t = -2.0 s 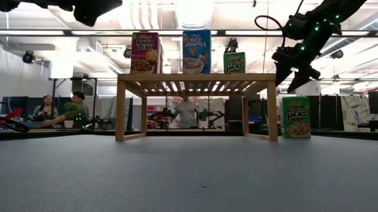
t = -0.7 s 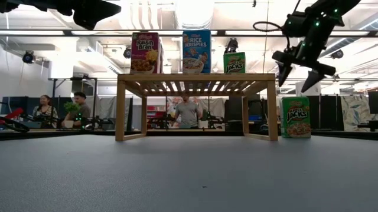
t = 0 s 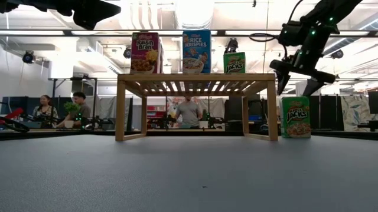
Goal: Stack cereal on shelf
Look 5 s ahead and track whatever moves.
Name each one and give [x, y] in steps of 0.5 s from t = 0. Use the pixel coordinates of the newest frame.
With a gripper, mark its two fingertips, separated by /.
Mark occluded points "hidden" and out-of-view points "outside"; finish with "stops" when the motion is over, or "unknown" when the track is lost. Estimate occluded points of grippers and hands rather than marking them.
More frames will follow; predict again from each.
green Apple Jacks cereal box: [295, 117] [294, 117] [295, 117] [296, 118] [295, 108] [293, 83] [280, 66] [262, 54] [247, 58] [241, 60] [240, 61]
robot's right gripper: [280, 91]/[301, 96] [280, 100]/[301, 102] [280, 100]/[301, 103] [280, 100]/[301, 103] [282, 97]/[298, 99] [283, 71]/[299, 75] [274, 40]/[289, 46] [253, 38]/[268, 47] [237, 44]/[252, 52] [232, 49]/[247, 56] [232, 48]/[247, 55]

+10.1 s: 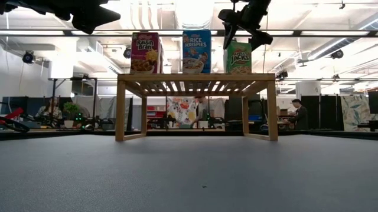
robot's left gripper: [119, 16]/[108, 3] [119, 16]/[108, 3] [119, 16]/[108, 3] [119, 16]/[108, 4] [119, 17]/[107, 4] [119, 17]/[107, 4] [119, 17]/[107, 3] [119, 17]/[107, 3] [118, 18]/[107, 4] [114, 12]/outside [95, 12]/outside
robot's right gripper: [228, 49]/[243, 57] [227, 49]/[243, 57] [227, 49]/[244, 57] [228, 44]/[245, 53] [234, 22]/[249, 34] outside outside/[276, 15] [318, 2]/[310, 36] outside outside outside

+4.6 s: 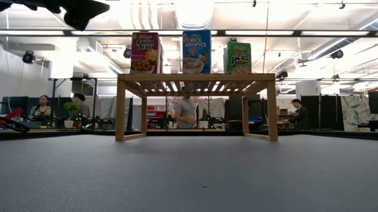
robot's left gripper: [109, 8]/outside [96, 18]/outside [97, 23]/[79, 4] [97, 25]/[80, 6] [98, 35]/[80, 16] [98, 33]/[80, 14] [99, 34]/[80, 14] [98, 34]/[78, 15] [98, 36]/[78, 16] [99, 38]/[79, 18] [96, 26]/[72, 2]

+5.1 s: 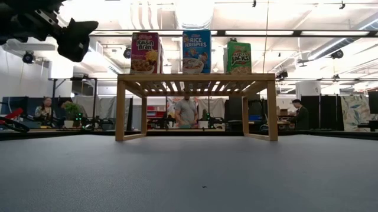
green Apple Jacks cereal box: hidden hidden hidden [302, 33] [284, 34] [273, 33] [271, 32] [267, 34] [265, 35] hidden hidden
robot's left gripper: [96, 25]/[71, 0] [100, 29]/[75, 5] [106, 28]/[82, 4] [126, 29]/[102, 5] [192, 28]/[183, 5] [236, 42]/[239, 3] [241, 51]/[248, 21] [243, 43]/[246, 29] [242, 43]/[245, 31] outside outside
robot's right gripper: outside outside outside outside/[308, 1] [268, 2]/[264, 20] outside/[257, 15] outside/[253, 12] outside/[251, 11] outside outside outside

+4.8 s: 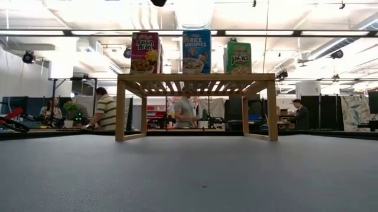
green Apple Jacks cereal box: hidden hidden hidden [195, 0] [188, 0] [187, 1] [187, 2] [188, 2] [190, 2] [209, 1] [241, 0]
robot's right gripper: outside outside/[247, 13] outside outside/[229, 7] outside/[210, 10] outside/[209, 17] outside/[207, 22] outside/[206, 16] [204, 0]/[205, 12] [216, 0]/[216, 10] outside/[251, 6]

